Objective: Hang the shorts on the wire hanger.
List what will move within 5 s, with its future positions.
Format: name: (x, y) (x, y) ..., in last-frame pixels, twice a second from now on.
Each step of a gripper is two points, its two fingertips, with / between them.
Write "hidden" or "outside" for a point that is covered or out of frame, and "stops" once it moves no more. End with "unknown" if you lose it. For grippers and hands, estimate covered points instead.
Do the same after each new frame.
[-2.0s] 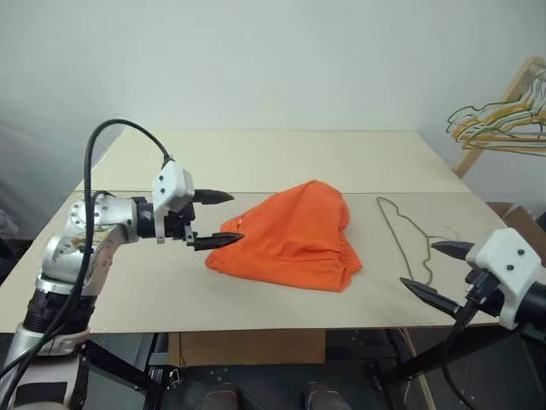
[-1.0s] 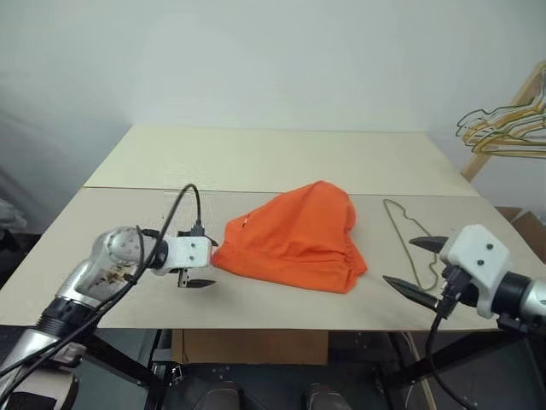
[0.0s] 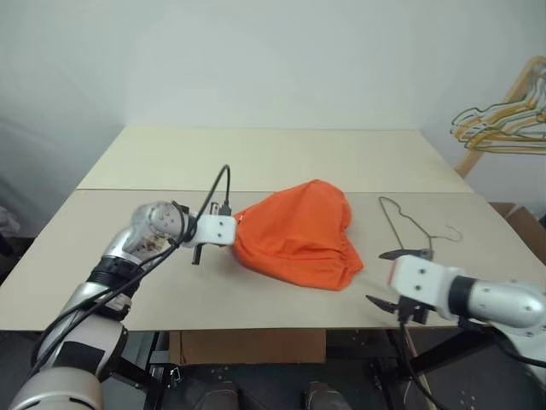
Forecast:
orange shorts: (299, 237) (299, 231) (297, 230) (292, 243) (311, 77) (297, 152) (283, 226) (280, 250) (292, 165) (302, 111) (288, 175)
olive wire hanger: (413, 237) (413, 237) (413, 237) (413, 237) (418, 237) (408, 235) (399, 233) (395, 232) (403, 234) (411, 236) (400, 234)
left gripper: (233, 238)/(233, 243) (229, 222)/(228, 225) (226, 225)/(225, 229) (227, 250)/(226, 255) (207, 0)/(205, 4) (211, 128)/(208, 132) (215, 256)/(212, 261) (225, 286)/(222, 292) (248, 183)/(247, 188) outside outside
right gripper: (379, 255)/(365, 296) (348, 245)/(343, 280) (345, 267)/(344, 274) (352, 246)/(352, 250) (381, 43)/(379, 48) (371, 142)/(371, 148) (362, 242)/(362, 248) (365, 258)/(367, 264) (388, 138)/(386, 143) (414, 111)/(410, 115) (389, 184)/(388, 190)

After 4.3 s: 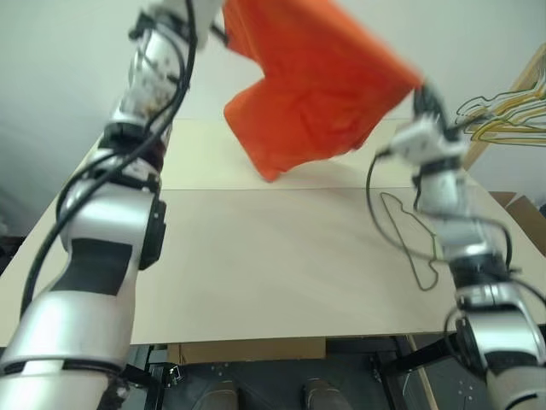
orange shorts: (307, 85) (293, 149) (280, 214) (269, 266) (269, 267) stops
olive wire hanger: (415, 237) (404, 234) (394, 232) (385, 231) (386, 230) (388, 230) (389, 230) (362, 208) (334, 187) (313, 168) (311, 185)
left gripper: outside outside outside (197, 348)/(189, 361) (227, 297)/(223, 320) (256, 246)/(257, 278) (280, 207)/(283, 247) (274, 198)/(278, 236) (269, 189)/(273, 225) (263, 184)/(267, 220) (260, 196)/(262, 219)
right gripper: (424, 82)/(419, 85) (399, 155)/(397, 160) (373, 228)/(374, 235) (353, 291)/(357, 307) (373, 278)/(373, 293) (392, 266)/(389, 280) (401, 255)/(403, 268) (397, 223)/(398, 233) (394, 190)/(393, 197) (392, 163)/(390, 167) (391, 176)/(385, 197)

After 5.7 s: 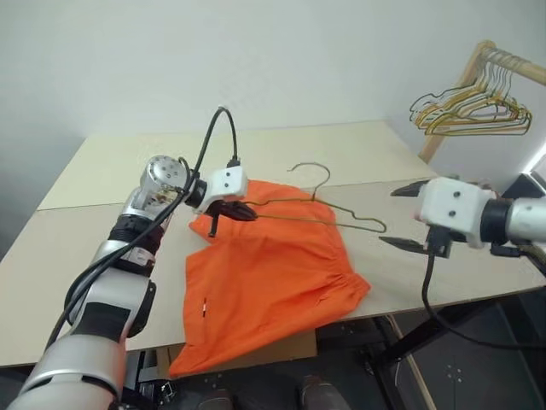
orange shorts: (269, 271) (275, 269) (280, 268) (283, 267) (279, 268) (278, 269) (279, 269) (280, 268) (278, 269) stops
olive wire hanger: (309, 208) (310, 207) (321, 216) (393, 242) (427, 283) (410, 282) (411, 278) (412, 273) (407, 279) (402, 290) (384, 280)
left gripper: (257, 214)/(256, 219) (261, 217)/(260, 221) (262, 210)/(260, 229) (274, 173)/(273, 213) (292, 198)/(286, 241) (291, 201)/(286, 244) (288, 201)/(283, 244) (285, 201)/(280, 244) (282, 202)/(277, 245) (278, 205)/(273, 248) (273, 207)/(268, 251)
right gripper: (390, 194)/(378, 237) (369, 222)/(364, 235) (373, 248)/(371, 253) (417, 302)/(415, 307) (438, 347)/(437, 352) (419, 346)/(419, 351) (418, 340)/(418, 345) (418, 335)/(418, 340) (418, 344)/(418, 348) (421, 354)/(421, 360) (396, 338)/(396, 343)

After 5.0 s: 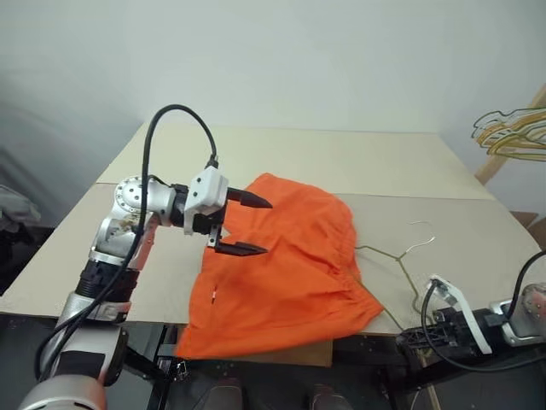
orange shorts: (275, 271) (262, 272) (264, 269) (268, 261) (281, 244) (278, 249) (272, 257) (271, 259) (267, 259) (265, 260) (261, 263)
olive wire hanger: (384, 280) (367, 275) (358, 258) (360, 244) (358, 198) (323, 189) (305, 189) (301, 194) (298, 198) (298, 198) (303, 194)
left gripper: (273, 207)/(268, 251) (275, 210)/(269, 254) (276, 212)/(269, 255) (275, 212)/(268, 255) (268, 192)/(261, 237) (262, 150)/(255, 196) (264, 170)/(250, 215) (262, 195)/(256, 210) (261, 201)/(259, 206) (261, 201)/(260, 206) (264, 207)/(262, 211)
right gripper: (396, 338)/(396, 343) (375, 330)/(375, 335) (358, 305)/(358, 311) (359, 291)/(359, 297) (378, 244)/(377, 249) (366, 227)/(363, 231) (357, 228)/(354, 232) (357, 229)/(355, 234) (373, 227)/(364, 237) (421, 218)/(392, 240) (357, 249)/(334, 267)

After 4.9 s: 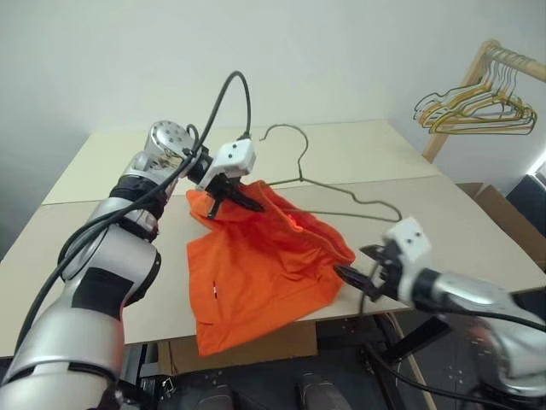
orange shorts: (260, 263) (266, 264) (276, 268) (289, 272) (292, 275) (295, 274) (295, 274) (287, 277) stops
olive wire hanger: (305, 193) (295, 198) (288, 206) (290, 213) (288, 222) (290, 223) (286, 230) (286, 240) (288, 240) (289, 237) (293, 235)
left gripper: (265, 207)/(264, 211) (258, 209)/(256, 213) (253, 214)/(251, 218) (255, 218)/(253, 222) (252, 226)/(250, 230) (252, 223)/(250, 228) (248, 226)/(246, 230) (248, 232)/(246, 237) (251, 234)/(249, 238) (252, 232)/(250, 237) (248, 227)/(245, 235)
right gripper: (359, 249)/(333, 268) (350, 250)/(340, 260) (355, 256)/(355, 260) (368, 262)/(368, 265) (370, 264)/(369, 267) (373, 263)/(372, 266) (370, 258)/(369, 262) (369, 254)/(356, 274) (329, 228)/(312, 252) (292, 217)/(282, 232) (289, 225)/(287, 230)

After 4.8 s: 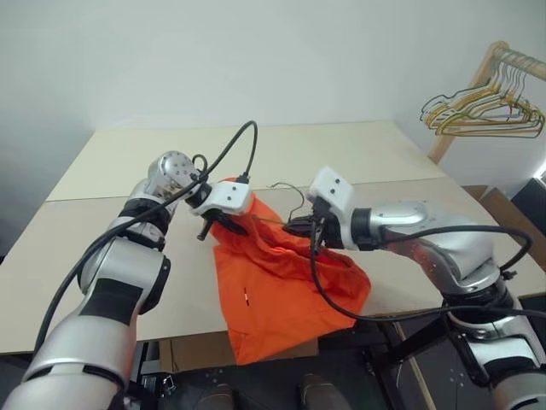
orange shorts: (283, 278) (291, 275) (297, 272) (300, 271) (306, 270) (311, 269) (312, 267) (317, 264) (324, 263) stops
olive wire hanger: (289, 234) (301, 237) (312, 239) (319, 239) (325, 239) (325, 234) (326, 225) (330, 211) (336, 203) (335, 209) (332, 211)
left gripper: (250, 231)/(248, 236) (244, 219)/(239, 234) (239, 214)/(233, 231) (233, 219)/(231, 223) (235, 211)/(234, 216) (240, 210)/(239, 215) (238, 200)/(234, 217) (256, 179)/(248, 218) (276, 200)/(272, 218) (276, 209)/(274, 214) (274, 209)/(273, 213)
right gripper: (284, 225)/(282, 229) (299, 227)/(297, 231) (312, 228)/(310, 232) (322, 228)/(319, 232) (328, 229)/(325, 233) (326, 224)/(323, 228) (327, 215)/(324, 219) (331, 200)/(328, 204) (333, 192)/(331, 196) (342, 190)/(336, 204) (352, 204)/(346, 219)

